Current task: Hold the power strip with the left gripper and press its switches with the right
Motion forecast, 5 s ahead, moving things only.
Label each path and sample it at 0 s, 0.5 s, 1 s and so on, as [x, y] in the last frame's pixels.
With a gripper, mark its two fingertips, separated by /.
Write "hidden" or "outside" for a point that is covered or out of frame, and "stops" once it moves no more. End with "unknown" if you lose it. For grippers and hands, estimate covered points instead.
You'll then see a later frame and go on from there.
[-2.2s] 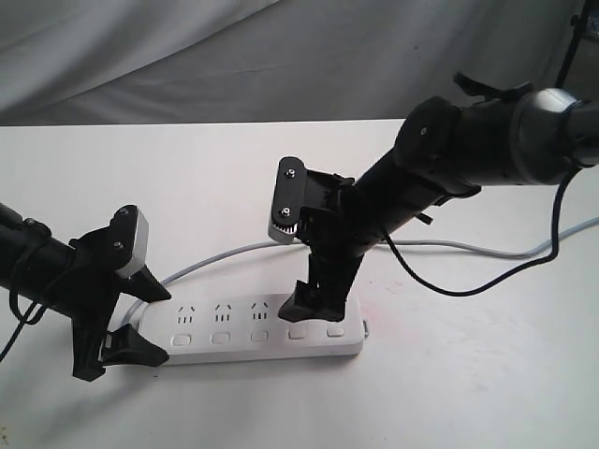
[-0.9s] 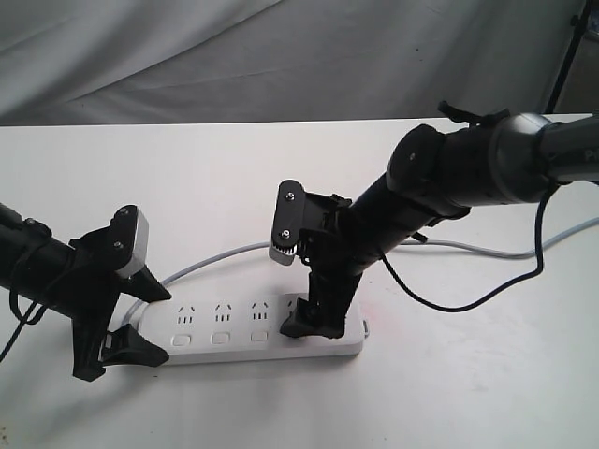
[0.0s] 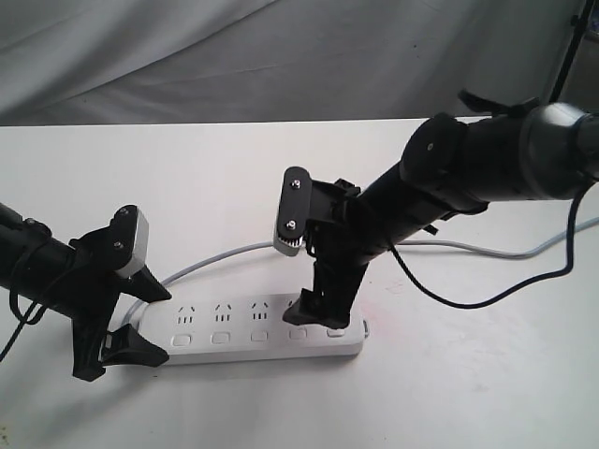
robot's right gripper: [285, 321]/[296, 241] [276, 301]/[293, 221] [285, 303]/[301, 224] [315, 301]/[332, 228] [320, 325]/[334, 251] [322, 329]/[335, 256] [328, 337]/[341, 264] [326, 329]/[341, 257] [311, 296]/[334, 223] [316, 274]/[343, 203] [308, 248]/[341, 179]

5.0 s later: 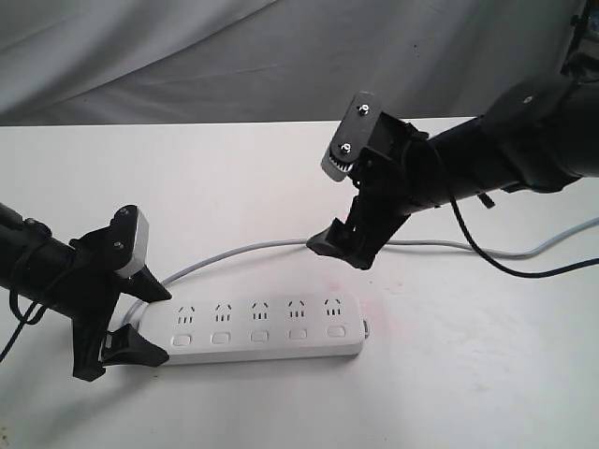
robot's right gripper: [308, 248]/[341, 179] [311, 219]/[316, 211] [339, 165]/[339, 165] [335, 174]/[335, 174] [390, 163]/[390, 163] [525, 100]/[525, 100] outside outside outside outside outside

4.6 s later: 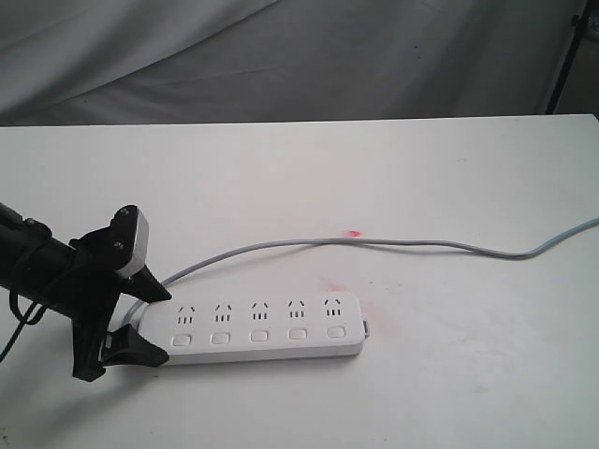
white power strip: [251, 327] [251, 327] [251, 327] [251, 327] [251, 327] [260, 308] stops
robot's left gripper: [174, 307]/[170, 362] [174, 307]/[170, 362] [174, 307]/[170, 362] [174, 307]/[170, 362] [174, 307]/[170, 362] [181, 293]/[186, 343] [186, 283]/[198, 338] [183, 244]/[183, 246] [140, 143]/[140, 143] [60, 19]/[60, 19] outside

